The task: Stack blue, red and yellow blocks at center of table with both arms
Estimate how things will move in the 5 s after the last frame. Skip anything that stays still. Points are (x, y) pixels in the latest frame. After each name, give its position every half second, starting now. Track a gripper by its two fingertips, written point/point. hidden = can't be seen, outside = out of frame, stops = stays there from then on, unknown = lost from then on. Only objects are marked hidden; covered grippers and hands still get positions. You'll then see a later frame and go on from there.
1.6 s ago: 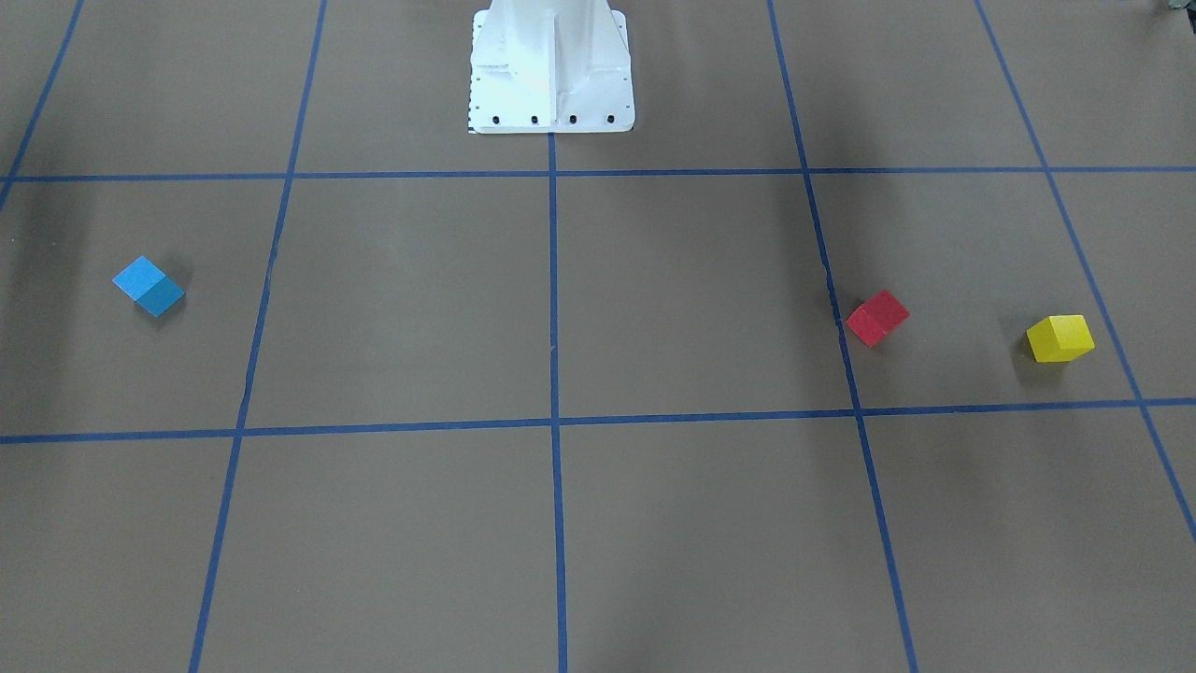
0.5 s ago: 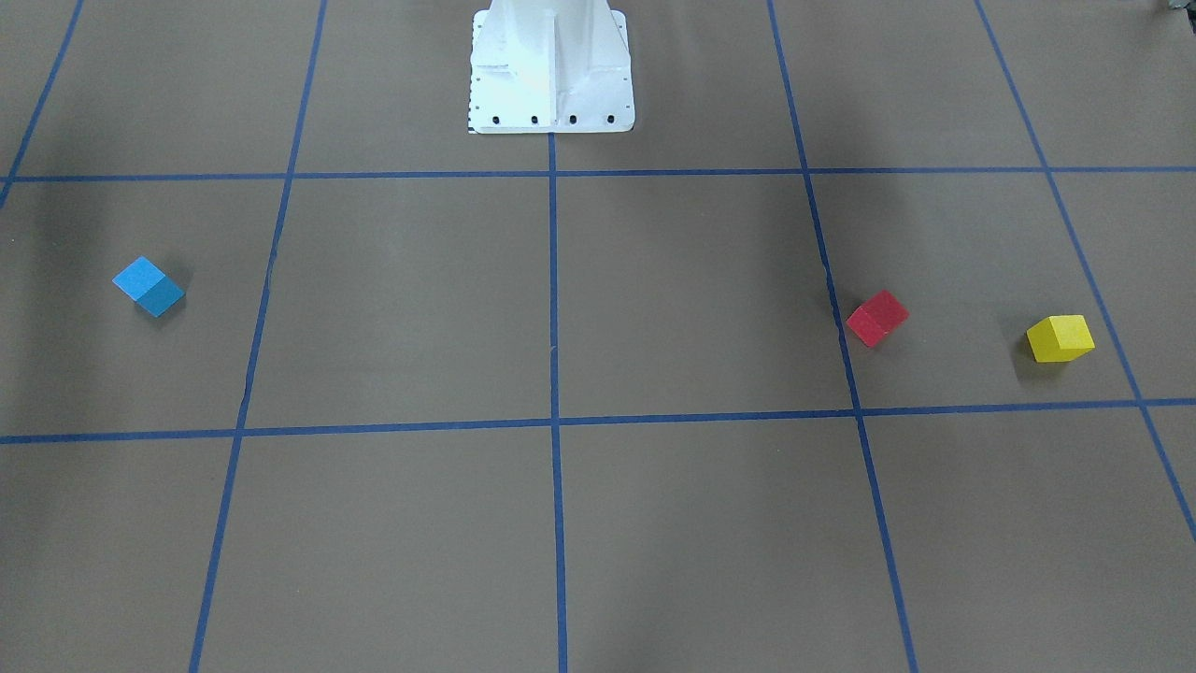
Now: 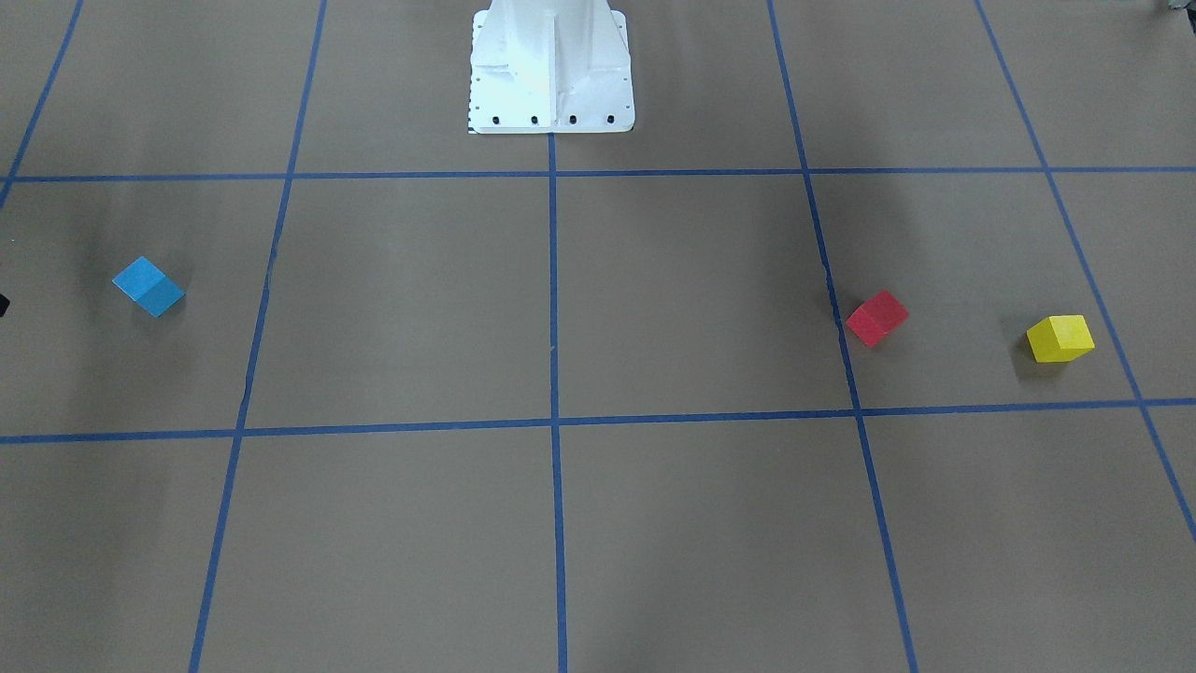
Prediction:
blue block: (148, 286) (148, 286) (148, 286) (148, 286) (147, 286) (144, 288) (142, 290) (164, 293) (252, 307) (340, 321) (439, 333)
robot's right gripper: (10, 317)/outside (73, 291)/(1, 292) (119, 268)/(50, 273) (136, 246)/(65, 276) (150, 245)/(87, 285) (165, 273)/(103, 312) (173, 269)/(114, 308) (173, 270)/(123, 304) (199, 291)/(164, 310) (340, 330)/(303, 341) (518, 330)/(479, 333)

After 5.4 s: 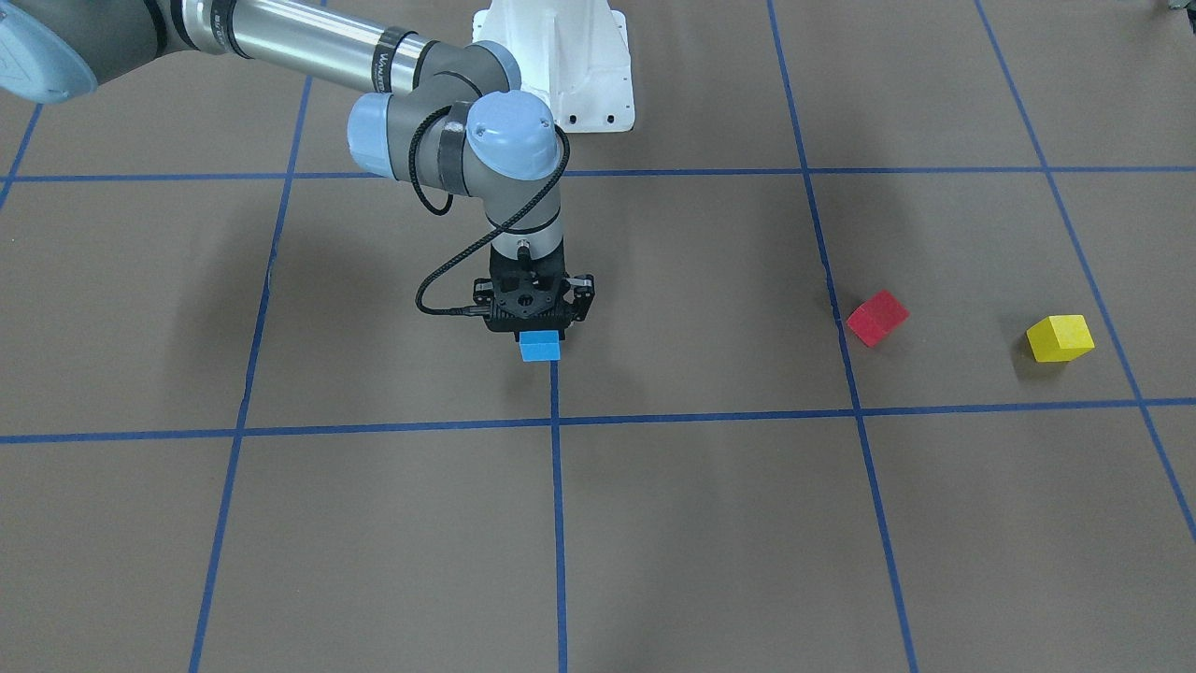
red block: (876, 318) (876, 318) (876, 318) (876, 318) (876, 318) (876, 318) (876, 318) (876, 318) (876, 318) (876, 318) (847, 321)
robot's left gripper: outside outside outside outside (1191, 272)/(1105, 235) (1043, 291)/(974, 250) (955, 333)/(898, 290) (921, 350)/(869, 307) (912, 346)/(861, 302) (894, 338)/(847, 295) (878, 336)/(850, 311)
robot's right gripper: (564, 339)/(526, 340) (578, 341)/(530, 343) (588, 350)/(518, 355) (443, 407)/(360, 415) (86, 418)/outside outside outside outside outside stops

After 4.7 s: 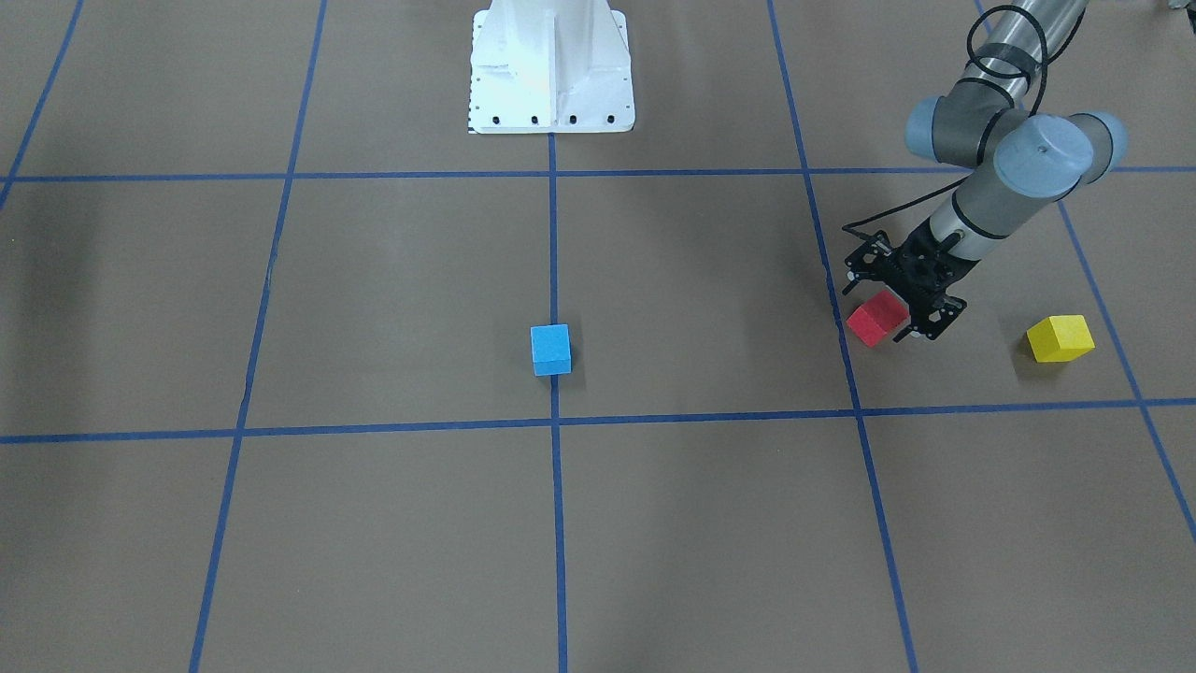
red block: (876, 318) (824, 324) (768, 329) (684, 326) (600, 323) (551, 320) stops
robot's left gripper: (887, 335)/(844, 296) (871, 337)/(840, 314) (773, 343)/(735, 326) (620, 315)/(577, 308) (572, 326)/(531, 326) (571, 329)/(532, 331) (569, 327)/(529, 330) (569, 331)/(530, 332) (570, 332)/(531, 332) (579, 333)/(519, 334) (581, 326)/(510, 323)

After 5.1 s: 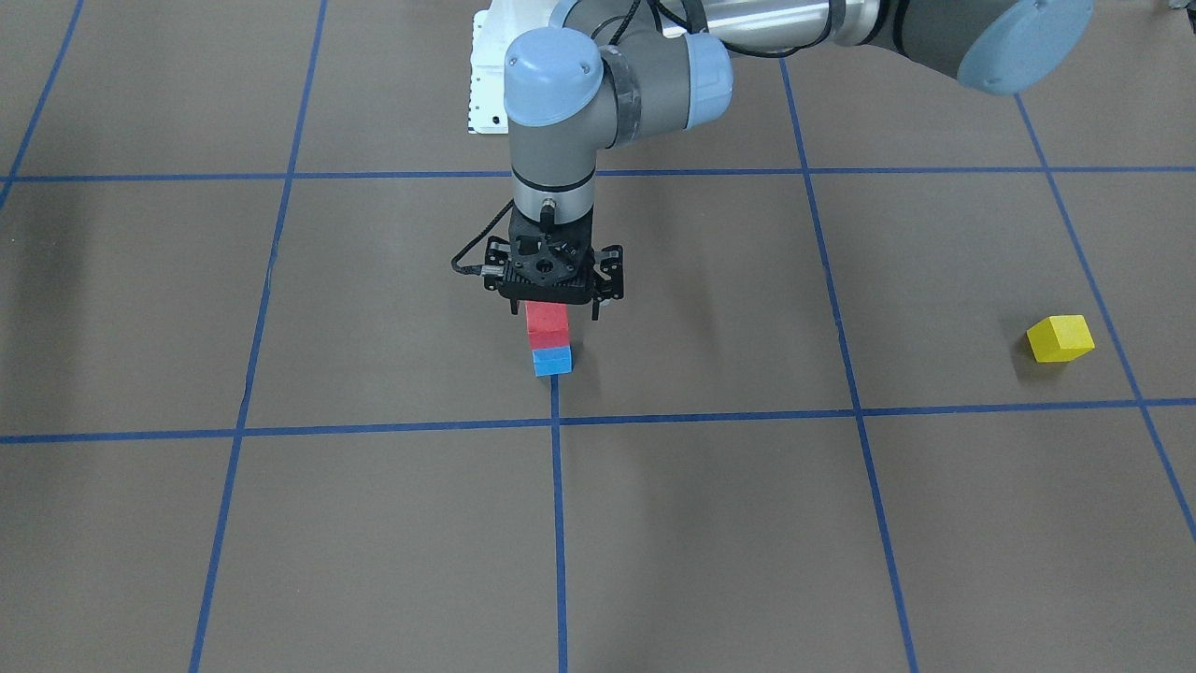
yellow block: (1060, 338) (1060, 338) (1060, 338) (1060, 338) (1060, 338) (1060, 338) (1052, 342) (1030, 353) (1007, 364) (870, 341) (720, 314)
robot's left gripper: (592, 319)/(520, 314) (792, 284)/(718, 264) (1038, 264)/(962, 246) (1097, 296)/(1030, 289) (1099, 317)/(1037, 312) (1098, 334)/(1036, 330) (1101, 339)/(1043, 336) (1089, 348)/(1050, 345) (1045, 367)/(1001, 363) (863, 336)/(813, 334) (639, 296)/(591, 298)

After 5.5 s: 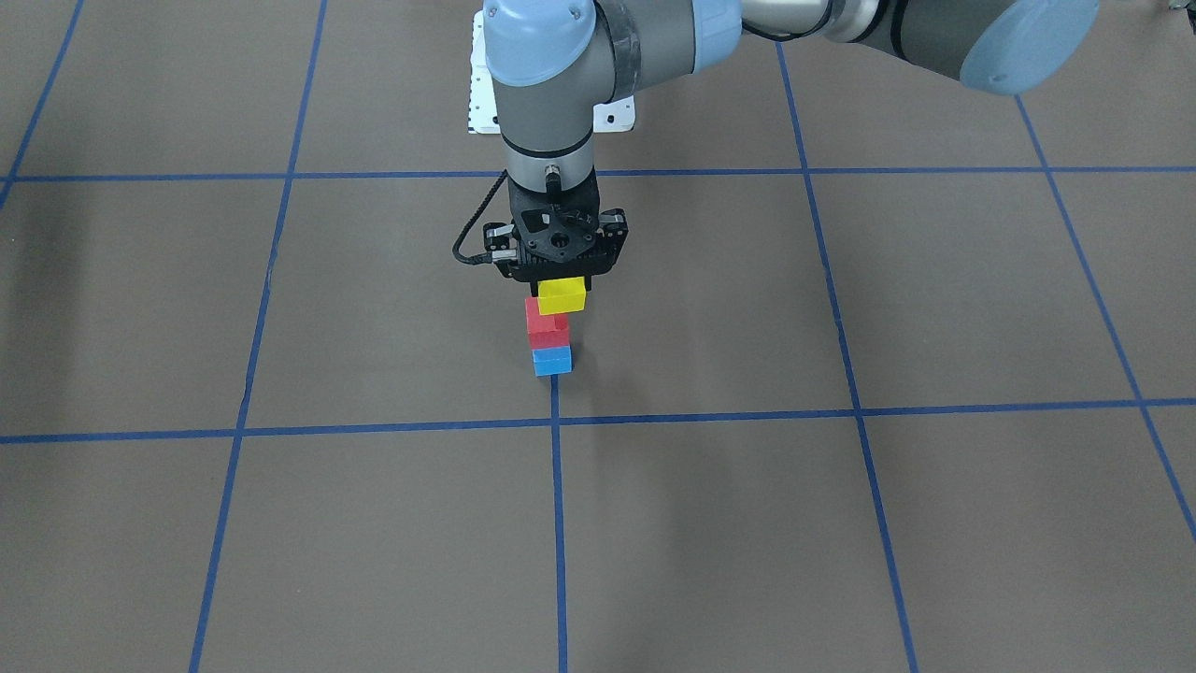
yellow block: (561, 286) (550, 285) (545, 287) (545, 291) (544, 295) (543, 304) (542, 314) stops
robot's left gripper: (584, 289)/(539, 294) (569, 287)/(526, 292) (566, 290)/(523, 296) (565, 294)/(522, 299) (567, 297)/(523, 302) (564, 311)/(521, 316) (566, 317)/(522, 321) (580, 312)/(510, 318) (613, 305)/(533, 308) (870, 284)/(779, 269) outside/(1175, 249)

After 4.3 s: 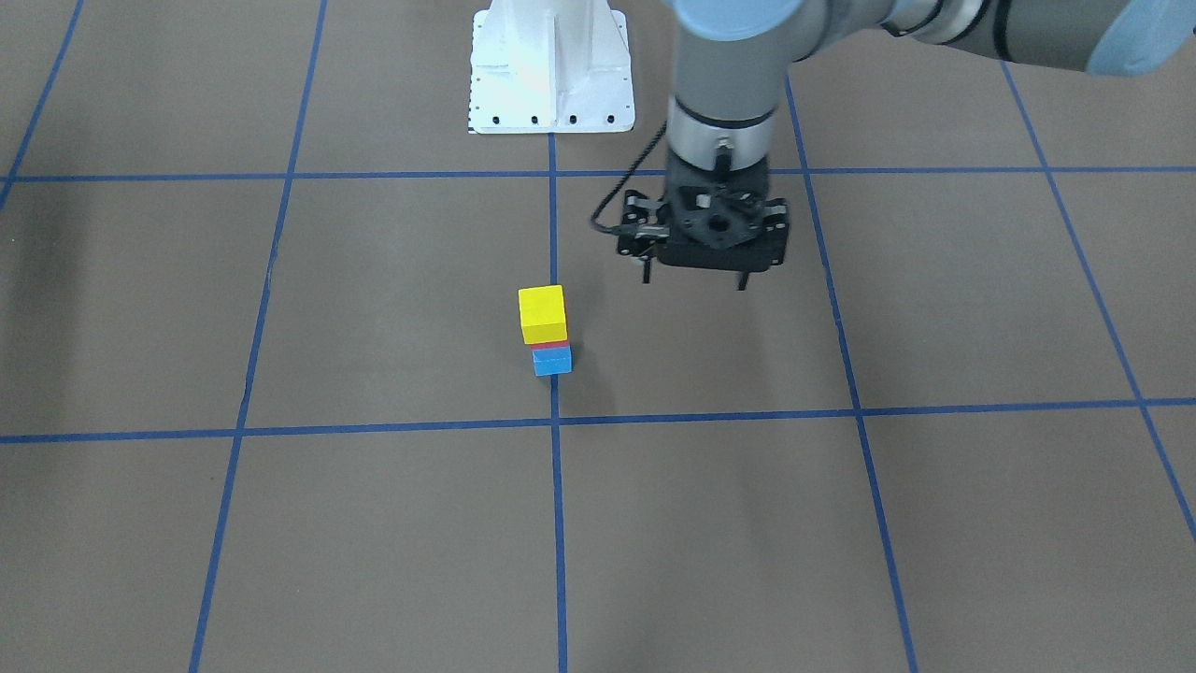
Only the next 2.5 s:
robot's left gripper: (744, 286)/(658, 279) (1144, 285)/(1042, 260) outside outside stops

